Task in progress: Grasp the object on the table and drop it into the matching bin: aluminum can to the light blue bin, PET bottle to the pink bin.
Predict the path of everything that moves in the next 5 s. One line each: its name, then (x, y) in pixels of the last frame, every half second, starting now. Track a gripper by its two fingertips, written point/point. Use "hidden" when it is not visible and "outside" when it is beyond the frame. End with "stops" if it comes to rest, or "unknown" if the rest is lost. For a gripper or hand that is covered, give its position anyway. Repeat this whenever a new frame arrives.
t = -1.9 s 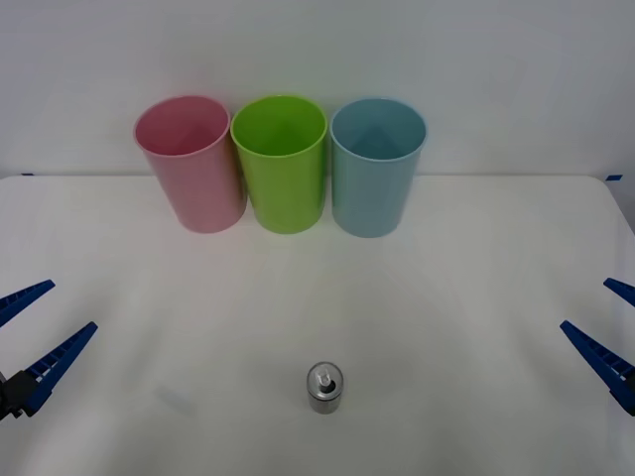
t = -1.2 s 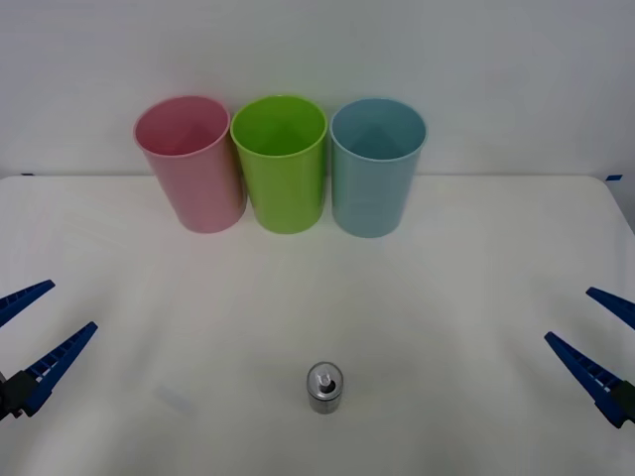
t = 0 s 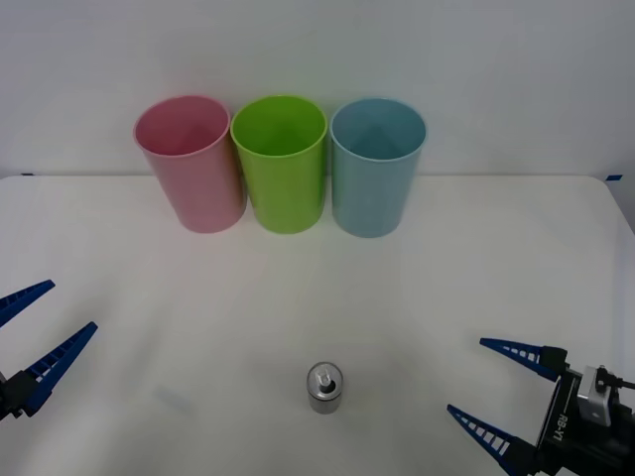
aluminum can: (324, 388) (324, 388) (324, 388) (324, 388) (324, 388) (324, 388) (325, 385) (326, 377) (334, 364) (365, 324) (400, 257)
robot's right gripper: (453, 403)/(483, 342) (404, 421)/(431, 357) (366, 424)/(390, 360) (333, 421)/(358, 357) (309, 418)/(335, 355) (297, 412)/(322, 349) (297, 404)/(318, 352) (306, 380)/(308, 374) (316, 360)/(318, 357) (344, 320)/(346, 317) (378, 248)/(380, 245)

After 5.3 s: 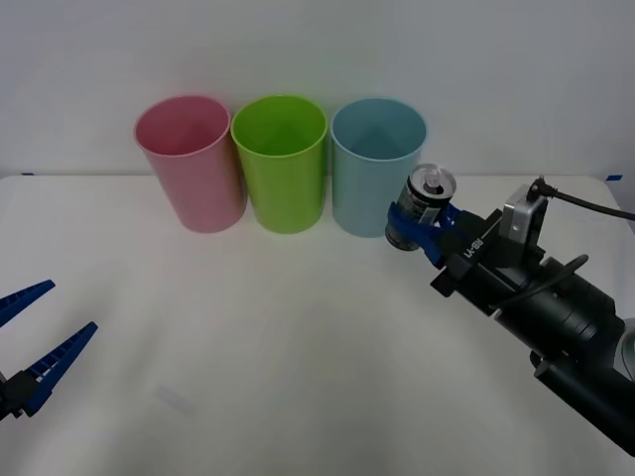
aluminum can: (420, 207) (425, 142) (414, 99) (398, 86) (391, 81) (373, 136) hidden hidden hidden hidden hidden
robot's right gripper: (397, 193)/(400, 191) (406, 126)/(410, 124) (395, 85)/(398, 84) (382, 73)/(385, 72) (375, 70)/(379, 69) (360, 75)/(401, 62) (357, 82)/(413, 63) (362, 113)/(418, 87) (378, 173)/(432, 137) (416, 239)/(463, 190) (458, 301)/(500, 247)

